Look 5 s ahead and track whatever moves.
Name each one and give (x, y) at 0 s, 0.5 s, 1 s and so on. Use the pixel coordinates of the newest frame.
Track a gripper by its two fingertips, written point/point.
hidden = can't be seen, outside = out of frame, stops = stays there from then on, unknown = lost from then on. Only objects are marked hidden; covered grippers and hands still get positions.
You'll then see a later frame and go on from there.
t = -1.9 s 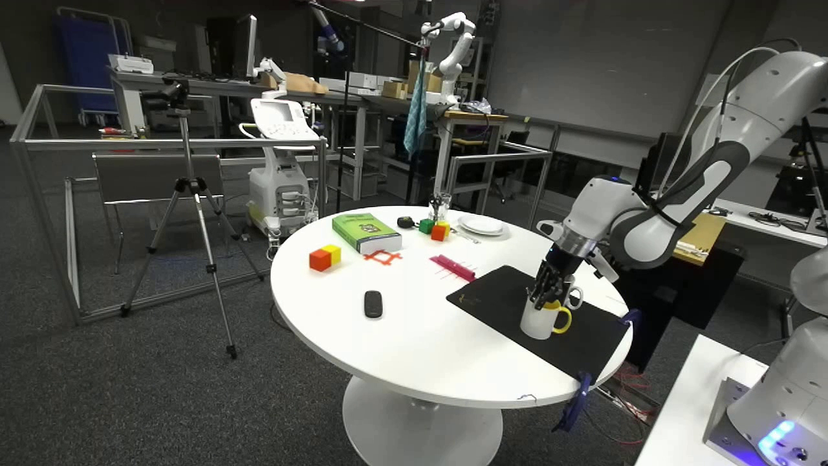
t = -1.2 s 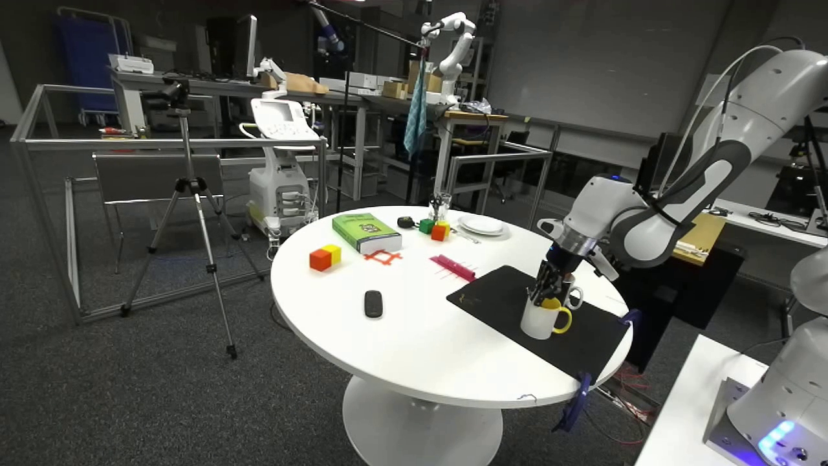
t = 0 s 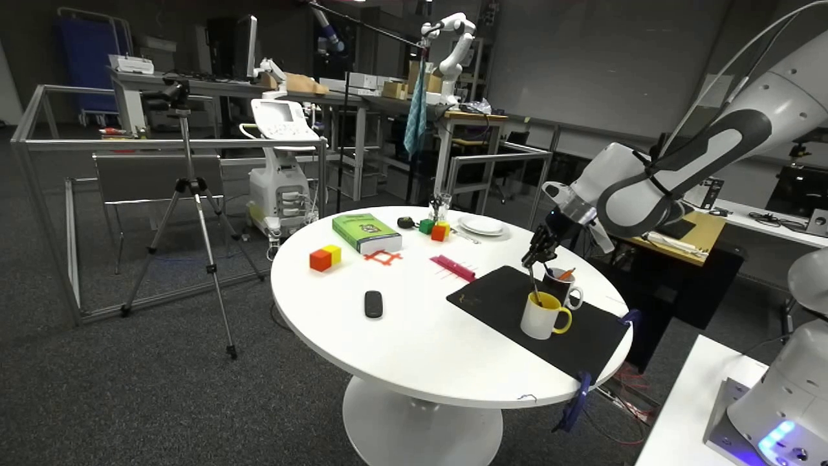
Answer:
dark pen with grey barrel: (534, 285) (526, 247) (574, 227) (604, 216) (606, 217) (601, 221) (592, 227) (579, 233) (566, 239) stops
gripper: (523, 262)/(524, 266) (520, 231)/(520, 234) (564, 194)/(564, 197) (606, 195)/(606, 198) (607, 196)/(607, 199) (600, 203)/(600, 205) (589, 209)/(589, 211) (569, 216)/(569, 218) (562, 223)/(562, 225) stops

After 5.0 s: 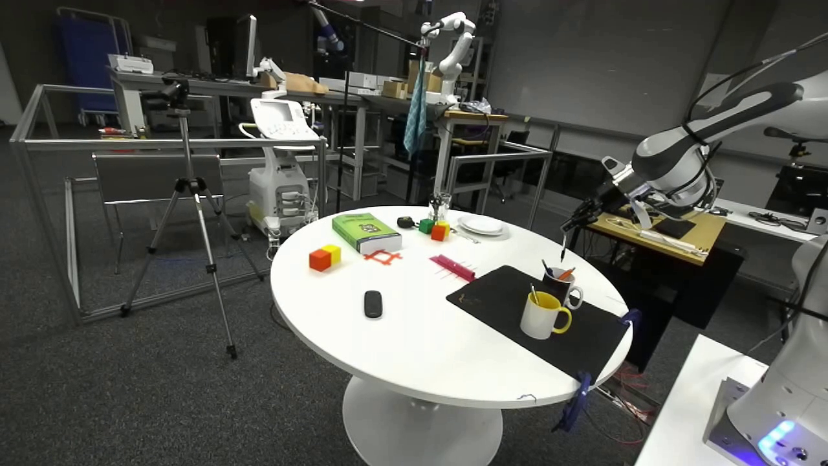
dark pen with grey barrel: (564, 245) (565, 252) (564, 262) (562, 275) (558, 283) stops
gripper: (562, 228)/(562, 230) (564, 236)/(564, 238) (561, 244)/(561, 246) (561, 260)/(562, 262) (559, 268)/(560, 273) (553, 254)/(555, 268) (547, 235)/(546, 248) (551, 243)/(547, 258) (554, 258)/(549, 274) (554, 258)/(545, 273) (553, 267)/(542, 282)

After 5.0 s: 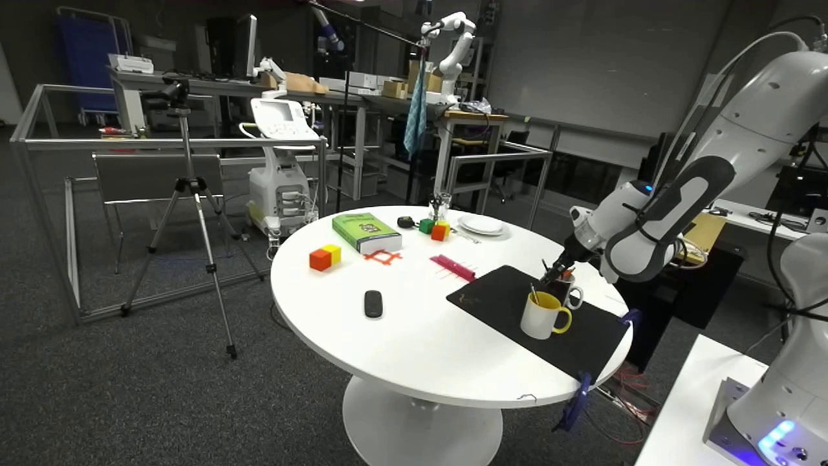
black pen with silver tip: (538, 307) (538, 307) (538, 307) (538, 307) (538, 307) (537, 306) (538, 299) (543, 281) (545, 241) (550, 232) (556, 223)
gripper: (553, 267)/(542, 282) (547, 270)/(534, 285) (543, 272)/(529, 286) (538, 278)/(525, 290) (531, 285)/(527, 290) (527, 287)/(526, 289) (527, 278)/(525, 279) (534, 260)/(532, 261) (541, 217)/(540, 218) (563, 179)/(562, 180) (562, 183)/(561, 184)

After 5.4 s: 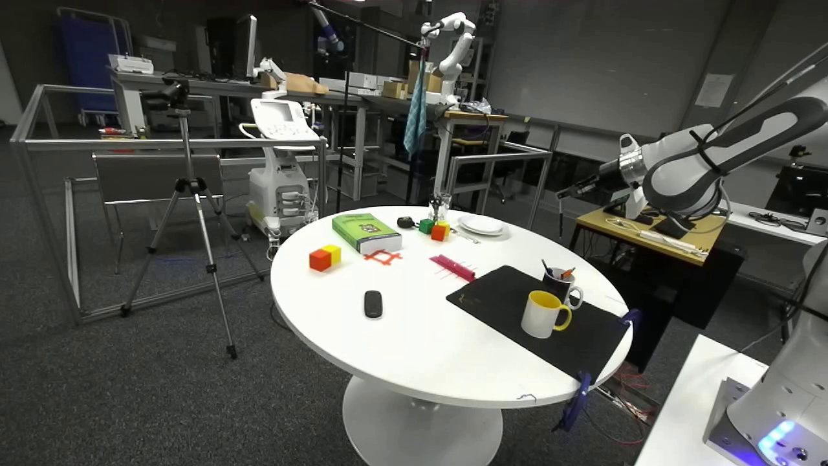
black pen with silver tip: (560, 216) (564, 233) (565, 243) (565, 246) (560, 244) (558, 243) (559, 246) (561, 251) (562, 257) (563, 262) (564, 266)
gripper: (558, 195)/(557, 196) (557, 212)/(556, 214) (559, 225)/(558, 227) (559, 226)/(558, 227) (554, 224)/(553, 225) (550, 224)/(550, 226) (553, 227)/(552, 228) (552, 229)/(552, 230) (554, 241)/(553, 242) stops

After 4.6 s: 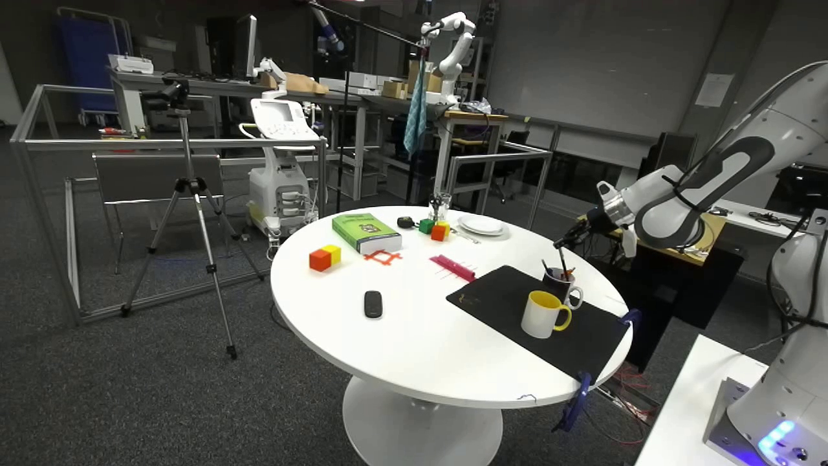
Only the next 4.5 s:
black pen with silver tip: (563, 264) (563, 267) (549, 273) stops
gripper: (555, 244)/(554, 246) (557, 247)/(556, 249) (562, 246)/(558, 253) (565, 240)/(559, 253) (565, 245)/(561, 259) (565, 243)/(562, 259) (572, 234)/(571, 251) (595, 213)/(594, 230) stops

